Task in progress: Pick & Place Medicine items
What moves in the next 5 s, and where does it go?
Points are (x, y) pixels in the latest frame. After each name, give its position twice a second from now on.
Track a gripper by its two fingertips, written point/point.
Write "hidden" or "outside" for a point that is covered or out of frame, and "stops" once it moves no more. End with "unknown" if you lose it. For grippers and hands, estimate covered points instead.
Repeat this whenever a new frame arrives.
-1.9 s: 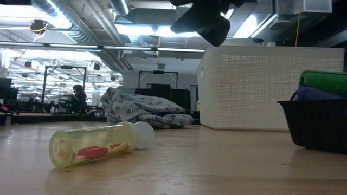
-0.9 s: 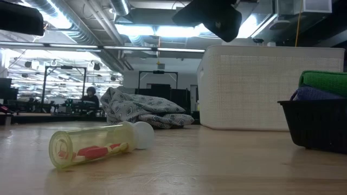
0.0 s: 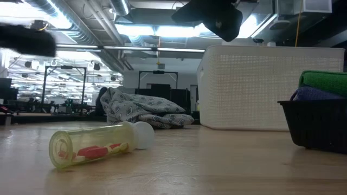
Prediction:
right gripper: (175, 0)/(172, 19) (164, 1)/(168, 22) outside outside outside outside outside outside outside outside outside

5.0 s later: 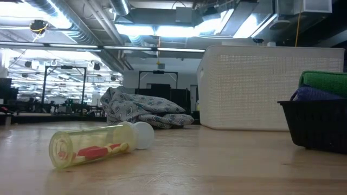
yellow translucent pill bottle: (92, 145) (92, 145) (92, 145) (92, 145) (92, 145) (89, 146) (86, 146) (83, 147) stops
green pill bottle with white cap: (132, 135) (132, 135) (132, 135) (132, 135) (132, 135) (131, 133) (131, 130) (154, 115) (268, 52) (337, 15) hidden
right gripper: outside outside outside (185, 18)/(197, 44) (147, 71)/(165, 90) (132, 96)/(147, 109) (121, 113)/(132, 121) (137, 114)/(145, 119) (261, 49)/(270, 55) (335, 10)/(345, 16) outside

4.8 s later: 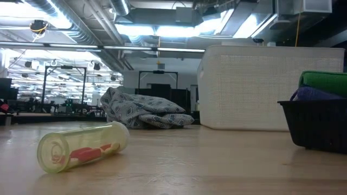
yellow translucent pill bottle: (83, 147) (83, 147) (83, 147) (83, 147) (83, 147) (83, 147) (83, 147) (86, 147) (97, 125) (122, 93) (202, 40)
right gripper: outside outside outside (158, 72)/(181, 83) (142, 86)/(166, 100) (116, 108)/(142, 128) (101, 113)/(129, 134) (91, 132)/(119, 154) (100, 119)/(122, 136) (127, 90)/(142, 101) (205, 39)/(220, 48)

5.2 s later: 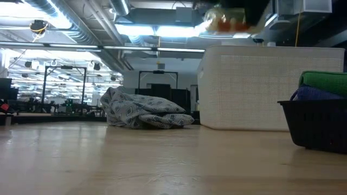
grey diamond-patterned cloth: (143, 110) (143, 110) (143, 110) (143, 110) (143, 110) (143, 110) (143, 110) (143, 110) (144, 111) (144, 111) (148, 101)
left gripper: outside outside outside outside outside (122, 13)/(117, 11) (140, 53)/(138, 47) (132, 103)/(137, 89) (129, 118)/(136, 107) (133, 122)/(136, 116) (134, 96)/(137, 92)

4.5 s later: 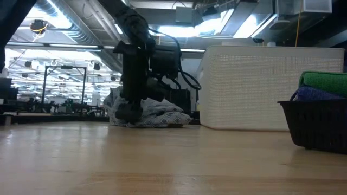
grey diamond-patterned cloth: (144, 111) (148, 101) (165, 74) (206, 19) (241, 21) (249, 44) hidden hidden hidden hidden hidden
left gripper: (133, 122)/(136, 116) (134, 96)/(137, 92) (141, 62)/(144, 59) outside (233, 8)/(235, 4) (237, 40)/(241, 28) (226, 18)/(229, 8) outside outside outside outside

